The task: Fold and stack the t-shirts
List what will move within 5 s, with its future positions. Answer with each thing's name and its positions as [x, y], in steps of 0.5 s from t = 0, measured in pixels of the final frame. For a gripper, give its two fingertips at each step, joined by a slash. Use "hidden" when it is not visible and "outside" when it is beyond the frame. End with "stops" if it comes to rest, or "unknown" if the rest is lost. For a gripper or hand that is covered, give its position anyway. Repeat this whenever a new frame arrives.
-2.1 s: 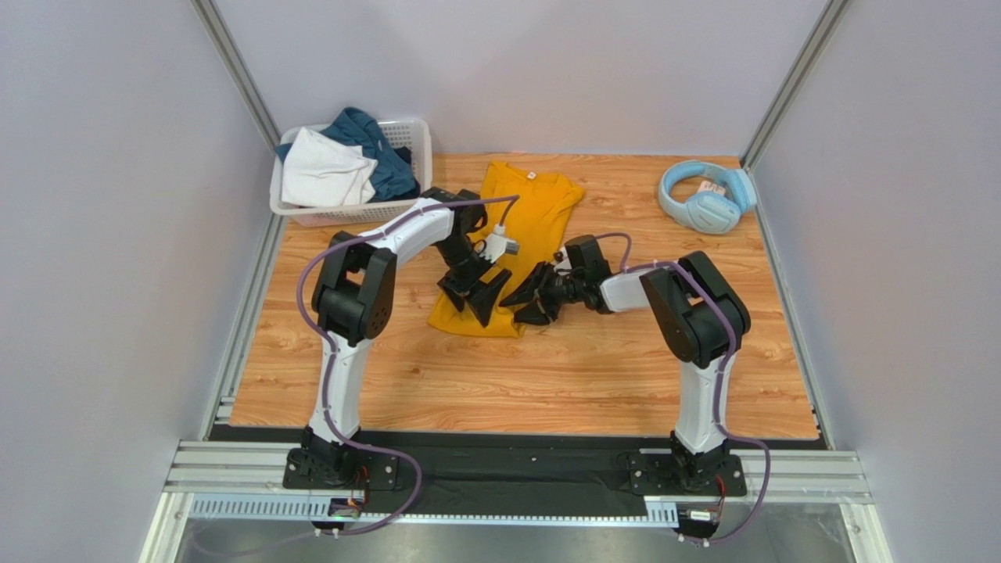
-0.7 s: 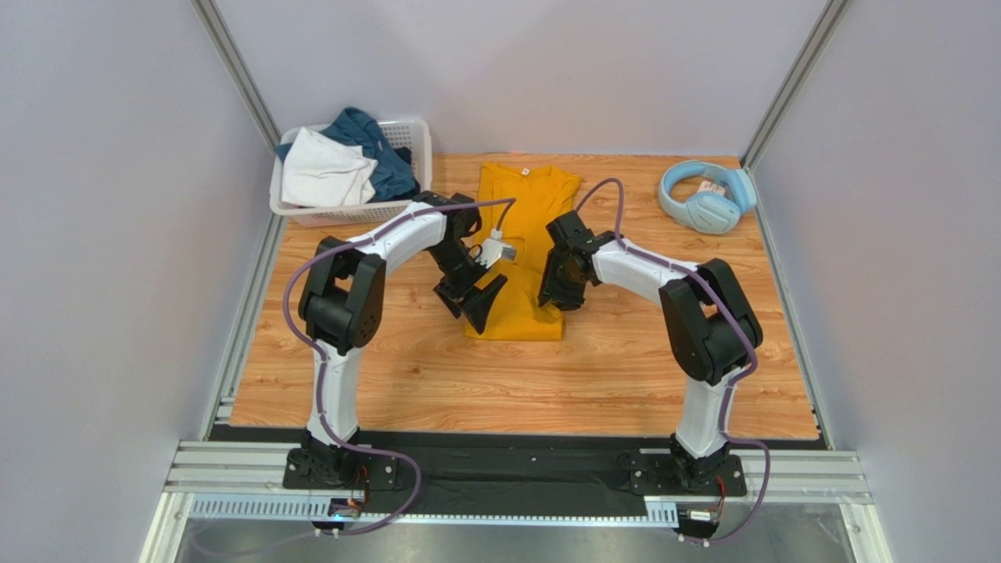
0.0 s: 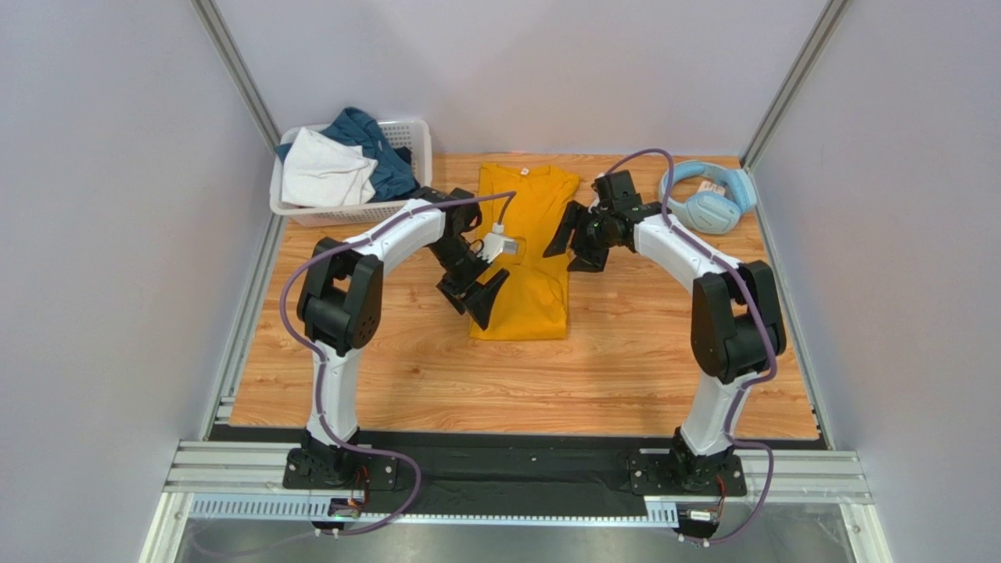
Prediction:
robot's left gripper: [466, 314]/[487, 328] [479, 306]/[499, 321] [461, 325]/[482, 337] [455, 328]/[477, 341] [458, 326]/[480, 338] [458, 326]/[481, 338] [459, 326]/[482, 337] [469, 332]/[479, 336] [466, 340]/[472, 343] [453, 336]/[476, 350] [455, 356]/[479, 371]
robot's right gripper: [544, 256]/[567, 268] [540, 265]/[556, 276] [563, 276]/[585, 288] [558, 328]/[579, 340] [553, 324]/[574, 336] [544, 321]/[565, 333] [537, 328]/[556, 340] [534, 329]/[546, 338] [545, 336]/[546, 337] [555, 343]/[556, 343] [554, 344]/[555, 345]

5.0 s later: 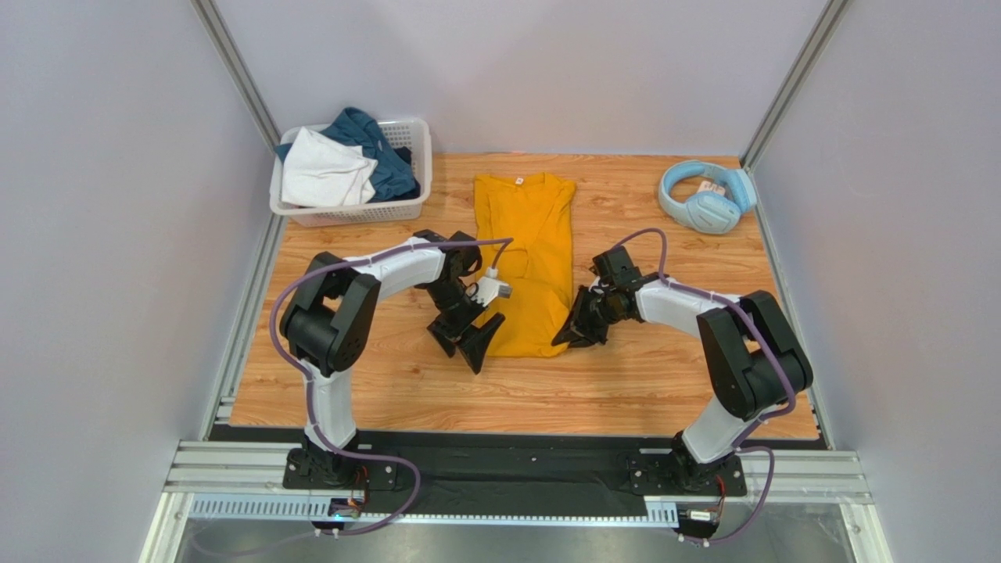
yellow t-shirt: [524, 266] [524, 266] [523, 266] [519, 276] [519, 290] [517, 294] [514, 278] [512, 269] stops
robot's left gripper: [454, 356]/[479, 371] [464, 346]/[491, 358] [477, 348]/[489, 352] [476, 354]/[476, 354] [468, 351]/[468, 351] [467, 355]/[467, 355] [468, 300]/[468, 300] [477, 239]/[477, 239] [448, 236]/[474, 243] [463, 223]/[482, 234] [477, 263]/[491, 268]
robot's right gripper: [554, 344]/[555, 345] [549, 347]/[550, 348] [548, 347]/[549, 348] [549, 346]/[550, 346] [561, 358]/[562, 359] [561, 365]/[561, 366] [542, 290]/[543, 291] [545, 256]/[545, 257] [542, 237]/[552, 256] [557, 197]/[573, 220] [501, 235]/[517, 256]

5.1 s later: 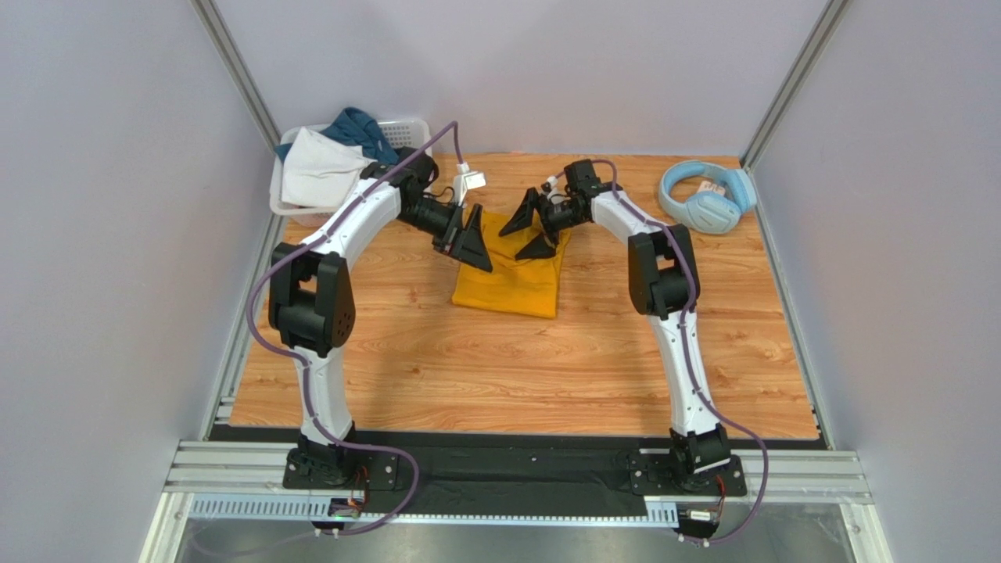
yellow t-shirt: [511, 264] [518, 255] [518, 255] [518, 255] [518, 255] [518, 255] [523, 255] [521, 281] [510, 327] [510, 325] [513, 319]
robot's left gripper: [478, 265]/[492, 269] [460, 235]/[479, 238] [462, 221]/[484, 222] [478, 217]/[499, 217] [490, 216]/[510, 217] [499, 210]/[501, 210] [472, 178]/[473, 178] [437, 226]/[437, 226] [455, 238]/[456, 238] [507, 300]/[508, 301] [496, 302]/[500, 306]
robot's right gripper: [503, 233]/[518, 256] [542, 192]/[557, 215] [555, 217]/[573, 232] [562, 221]/[577, 234] [560, 224]/[568, 233] [561, 217]/[562, 217] [561, 202]/[561, 202] [516, 424]/[532, 424] [542, 328]/[563, 331] [532, 268]/[536, 271] [536, 255]/[539, 257]

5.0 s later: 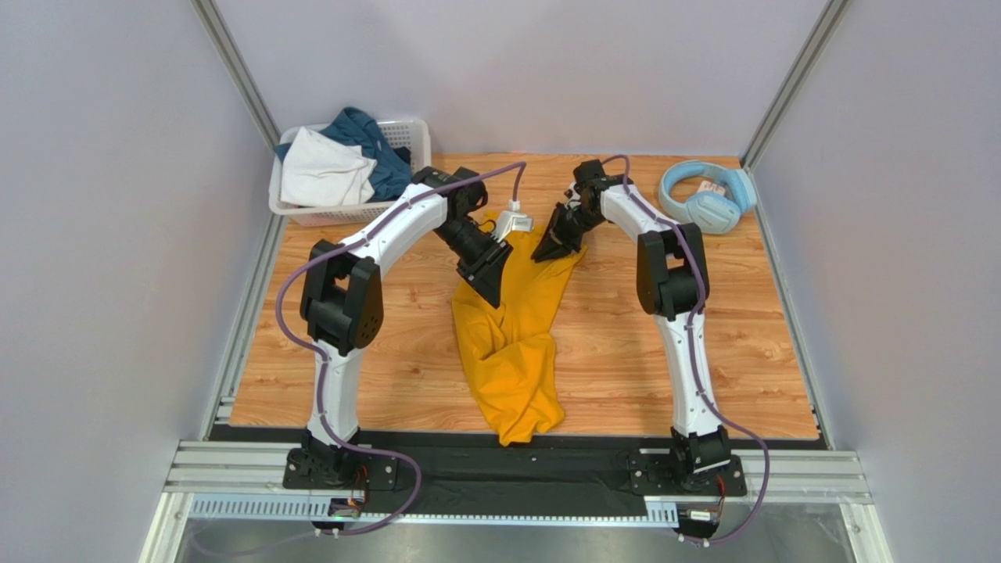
yellow t-shirt: [513, 321] [522, 293] [529, 288] stops
robot's left gripper: [496, 303]/[500, 306] [501, 268]/[516, 285] [522, 284]/[539, 301] [511, 320]/[522, 337] [511, 309]/[513, 335] [531, 314]/[541, 336] [545, 307]/[552, 322] [541, 292]/[553, 317] [549, 314]/[550, 315] [524, 315]/[524, 317] [478, 357]/[477, 359]
robot's right gripper: [536, 257]/[539, 260] [549, 221]/[552, 224] [539, 220]/[542, 224] [540, 222]/[542, 225] [546, 220]/[548, 223] [546, 221]/[548, 223] [545, 222]/[546, 223] [544, 223]/[545, 224] [544, 224]/[545, 224] [547, 222]/[548, 223] [555, 220]/[556, 221]

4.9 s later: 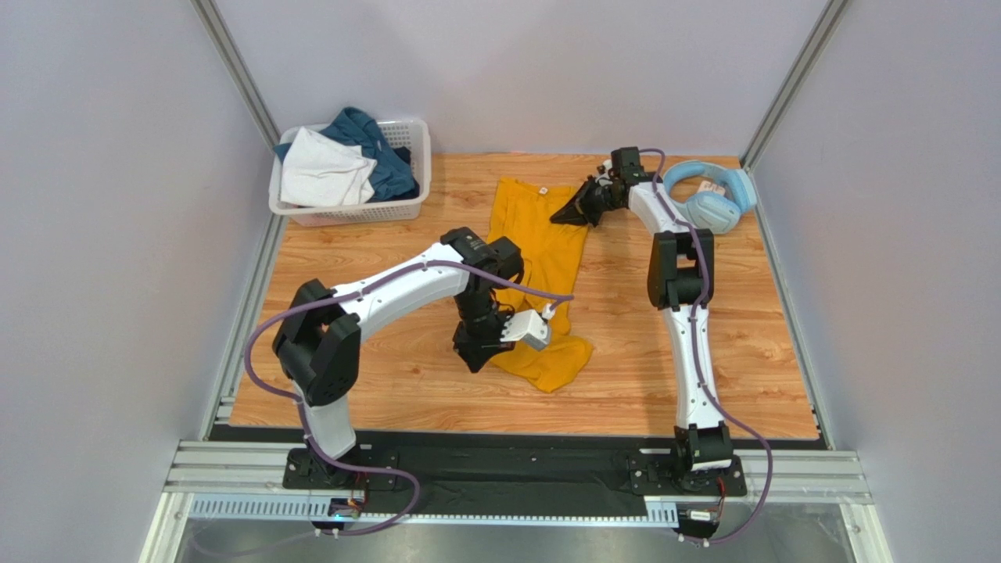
robot's left gripper: [477, 370]/[477, 370] [523, 282]/[530, 314] [539, 315]/[547, 341] [552, 308]/[554, 315] [544, 321]/[544, 321] [451, 367]/[450, 369] [512, 301]/[513, 340] [550, 323]/[551, 358] [552, 340]/[553, 351] [505, 341]/[499, 357] [531, 333]/[526, 368]

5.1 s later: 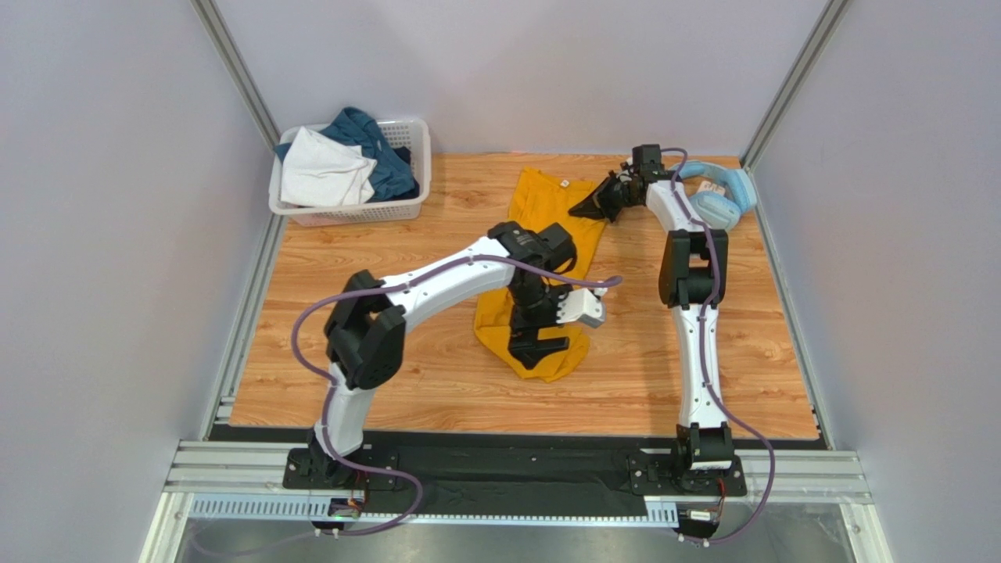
robot's left gripper: [536, 332]/[532, 368] [552, 335]/[554, 367] [555, 344]/[556, 349] [546, 309]/[545, 317] [465, 376]/[458, 387] [524, 345]/[508, 381] [530, 380]/[521, 406] [536, 376]/[537, 401] [533, 359]/[537, 391] [524, 346]/[534, 371] [506, 262]/[513, 290]

